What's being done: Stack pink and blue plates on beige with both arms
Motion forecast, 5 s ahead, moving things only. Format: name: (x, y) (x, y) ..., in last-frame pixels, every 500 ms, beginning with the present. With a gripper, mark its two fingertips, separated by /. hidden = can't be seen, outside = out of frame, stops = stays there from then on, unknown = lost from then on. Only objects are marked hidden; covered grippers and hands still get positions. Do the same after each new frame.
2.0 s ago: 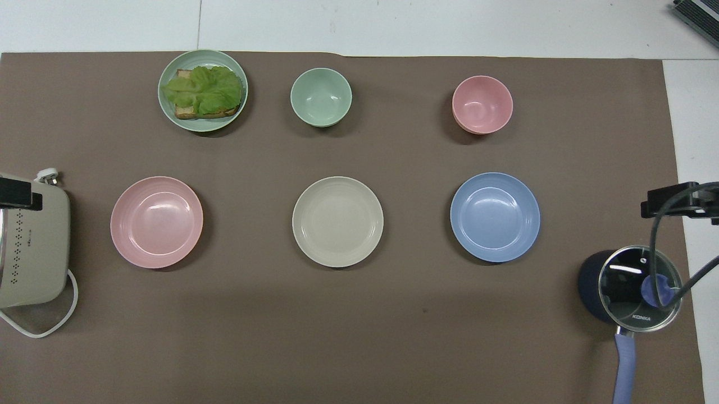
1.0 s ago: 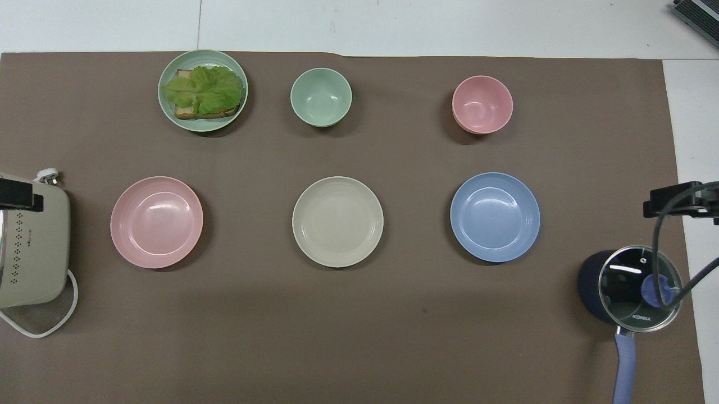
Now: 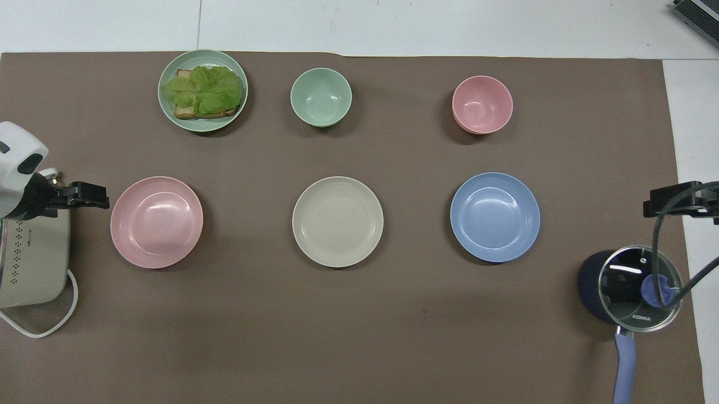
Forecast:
pink plate: (156, 222) (156, 222) (156, 222) (157, 222) (161, 222) (165, 226) (173, 219) (235, 212) (288, 213) (326, 218) (334, 219)
robot's left gripper: (103, 201)/(53, 210) (119, 213)/(75, 223) (136, 224)/(95, 233) (137, 227)/(100, 234) (122, 231)/(119, 231) (116, 233)/(114, 233) (119, 224)/(117, 225) (181, 220)/(179, 220) (259, 224)/(257, 225) (282, 226)/(280, 226) (296, 227)/(294, 227)

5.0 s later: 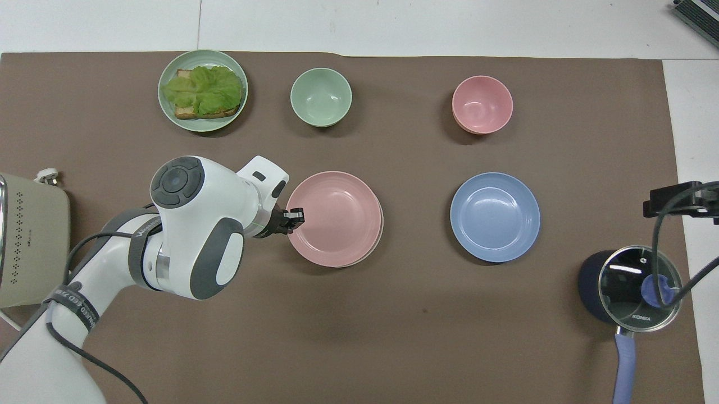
blue plate: (495, 217) (495, 217) (495, 217) (495, 217) (495, 217) (495, 217) (495, 217) (495, 217) (495, 215) (501, 211) (482, 204)
robot's left gripper: (296, 227)/(294, 227) (303, 224)/(286, 228) (294, 202)/(255, 213) (200, 170)/(157, 180) (137, 166)/(86, 174) (86, 173)/(27, 178) (77, 173)/(15, 177) stops
robot's right gripper: (718, 219)/(651, 211) (718, 219)/(651, 211) (718, 219)/(651, 211) (692, 214)/(630, 207) (627, 212)/(577, 207) (582, 216)/(540, 212) (549, 217)/(512, 214) (545, 218)/(520, 216) (536, 218)/(530, 218) (547, 210)/(545, 211) (529, 196)/(526, 196)

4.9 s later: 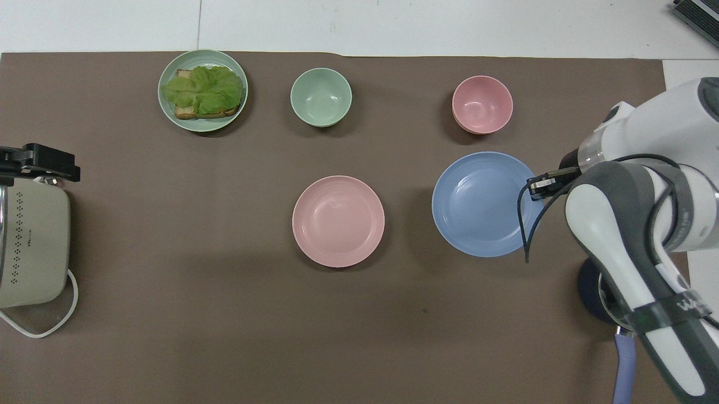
blue plate: (486, 204) (454, 203) (354, 207) (347, 216) (346, 217) (341, 220) stops
robot's right gripper: (538, 197)/(536, 197) (467, 194)/(464, 195) (400, 203)/(397, 203) (392, 212)/(390, 212) (388, 215)/(385, 215) (386, 217)/(382, 217) (406, 211)/(371, 214) (479, 170)/(435, 173) (568, 169)/(516, 166) (656, 183)/(596, 172) (701, 204)/(635, 189)

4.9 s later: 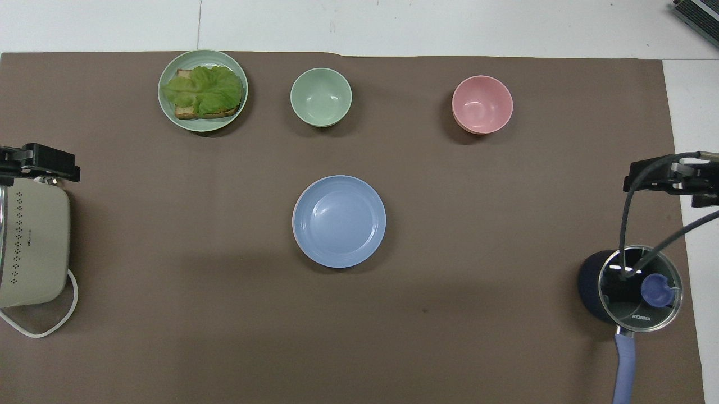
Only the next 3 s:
robot's right gripper: (694, 200)/(630, 185) (703, 207)/(637, 199) (703, 214)/(637, 206) (705, 214)/(639, 209) (706, 214)/(639, 209) (707, 210)/(641, 205) (712, 211)/(646, 205)

